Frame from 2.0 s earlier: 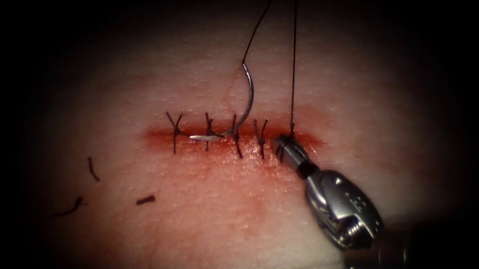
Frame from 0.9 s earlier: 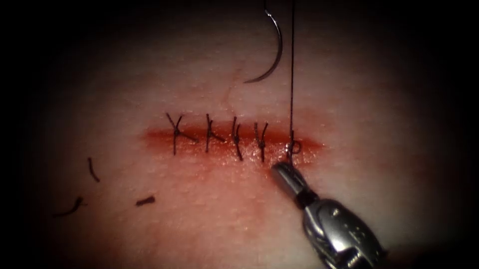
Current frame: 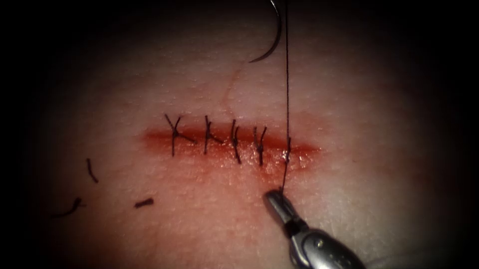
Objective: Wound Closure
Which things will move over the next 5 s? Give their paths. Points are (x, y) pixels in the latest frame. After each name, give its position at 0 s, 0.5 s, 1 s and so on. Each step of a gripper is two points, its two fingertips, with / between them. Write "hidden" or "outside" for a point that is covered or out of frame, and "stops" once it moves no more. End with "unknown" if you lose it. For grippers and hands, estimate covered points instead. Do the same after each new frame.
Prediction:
curved suture needle: (271, 32) (244, 43) (225, 51) (236, 45) (246, 38) (246, 39) (245, 39) (245, 39) (245, 41) (235, 72) (216, 114)
long black suture thread: (287, 97) (289, 93) (290, 91) (289, 100) (288, 108) (282, 118) (284, 130) (282, 132) (282, 127) (260, 160) (239, 183)
left gripper: outside outside (235, 30)/(235, 36) (255, 59)/(255, 65) (274, 87)/(274, 94) (277, 96)/(276, 102) (272, 94)/(271, 101) (265, 98)/(265, 105) (247, 139)/(247, 146) (223, 216)/(223, 224) outside
right gripper: (266, 196)/(275, 191) (280, 170)/(286, 164) (289, 144)/(294, 137) (281, 118)/(283, 111) (272, 93)/(272, 86) (257, 149)/(261, 155) (259, 179)/(284, 211) (265, 196)/(274, 210) (280, 161)/(285, 169) (290, 123)/(294, 132) (294, 100)/(297, 108)

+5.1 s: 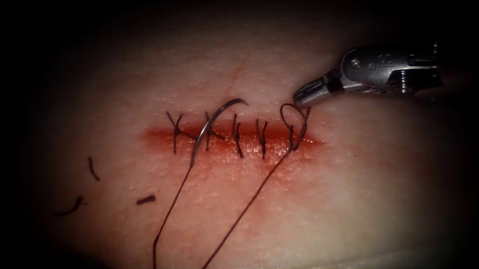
curved suture needle: (212, 123) (234, 203) (232, 198) (229, 193) (229, 180) (232, 147) (253, 141) (272, 149) (270, 144) (268, 148) (265, 154)
long black suture thread: (236, 187) (243, 194) (250, 189) (258, 183) (268, 176) (291, 140) (303, 116) (295, 121) (287, 126) (288, 132) (291, 137)
left gripper: outside outside outside outside (221, 221)/(218, 232) (252, 142)/(251, 153) (274, 81)/(274, 91) (271, 110)/(271, 118) (260, 168)/(260, 176) (257, 188)/(258, 195) (257, 198)/(258, 205)
right gripper: (294, 96)/(298, 104) (291, 84)/(296, 92) (295, 75)/(300, 97) (299, 67)/(305, 102) (311, 65)/(315, 112) (287, 107)/(288, 132) (261, 128)/(261, 137) (262, 83)/(258, 93) (284, 57)/(278, 65) (305, 62)/(288, 73) (323, 72)/(293, 88)

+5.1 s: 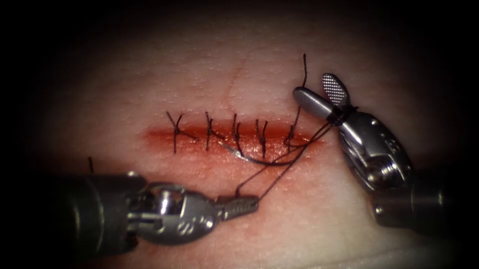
curved suture needle: (265, 155) (251, 150) (250, 150) (237, 122) (229, 97) (233, 74) (241, 55) (243, 48) (234, 46) (218, 48) (202, 61)
long black suture thread: (292, 138) (292, 134) (290, 133) (277, 99) (271, 77) (276, 78) (280, 84) (279, 89) (280, 96) (284, 103) (280, 104)
right gripper: (327, 74)/(294, 91) (313, 58)/(283, 75) (295, 62)/(289, 67) (294, 91)/(288, 98) (291, 120)/(285, 127) (283, 144)/(277, 150) (279, 160)/(273, 165) (279, 173)/(272, 178) (290, 167)/(277, 186) (310, 149)/(286, 188) (304, 131)/(279, 173)

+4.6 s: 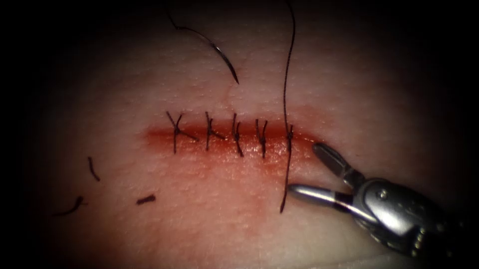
curved suture needle: (215, 49) (199, 64) (184, 78) (173, 92) (178, 100) (182, 103) (179, 93) (200, 70) (215, 64) (214, 71) (193, 81)
long black suture thread: (284, 105) (279, 103) (273, 102) (268, 101) (268, 95) (277, 67) (275, 53) (278, 57) (290, 65) (303, 73) (278, 84)
right gripper: (314, 146)/(288, 189) (302, 128)/(277, 169) (289, 110)/(266, 148) (277, 94)/(255, 130) (266, 87)/(246, 119) (250, 94)/(241, 108) (266, 85)/(248, 114) (333, 95)/(312, 132) (362, 106)/(342, 143) (364, 116)/(344, 154) (367, 127)/(346, 165)

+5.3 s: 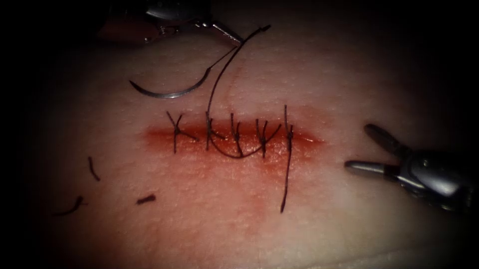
left gripper: (243, 2)/(243, 43) (212, 71)/(220, 128) (181, 141)/(196, 214) (263, 180)/(264, 232) (288, 192)/(287, 219) (290, 199)/(290, 205) (292, 196)/(292, 203) (294, 194)/(294, 201) (295, 185)/(295, 193) (296, 173)/(296, 180) (299, 173)/(299, 180)
right gripper: (366, 127)/(345, 165) (364, 131)/(345, 173) (362, 135)/(345, 181) (346, 140)/(332, 188) (340, 144)/(326, 193) (340, 145)/(326, 194) (339, 147)/(326, 196) (339, 150)/(327, 198) (327, 149)/(318, 196) (297, 139)/(293, 184) (263, 127)/(262, 171)

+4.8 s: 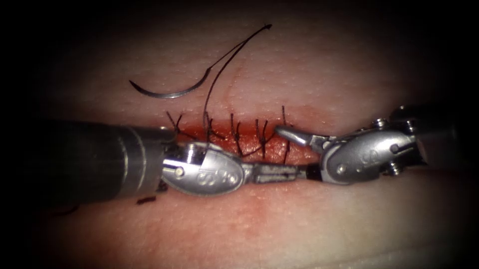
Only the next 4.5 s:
short black suture piece: hidden hidden (281, 195) (228, 230) (165, 255) (157, 250) (154, 247) stops
left gripper: (298, 170)/(298, 176) (301, 177)/(301, 185) (295, 196)/(295, 204) (243, 230)/(242, 244) (170, 233)/(171, 268) (126, 224)/(132, 268) (128, 171)/(136, 221) (159, 89)/(170, 143) (186, 51)/(197, 105) (206, 78)/(214, 128)
right gripper: (275, 129)/(274, 173) (245, 124)/(244, 168) (248, 138)/(245, 154) (289, 131)/(280, 177) (335, 146)/(324, 192) (332, 153)/(321, 200) (330, 160)/(318, 206) (328, 165)/(316, 211) (325, 169)/(313, 214) (321, 170)/(308, 214)

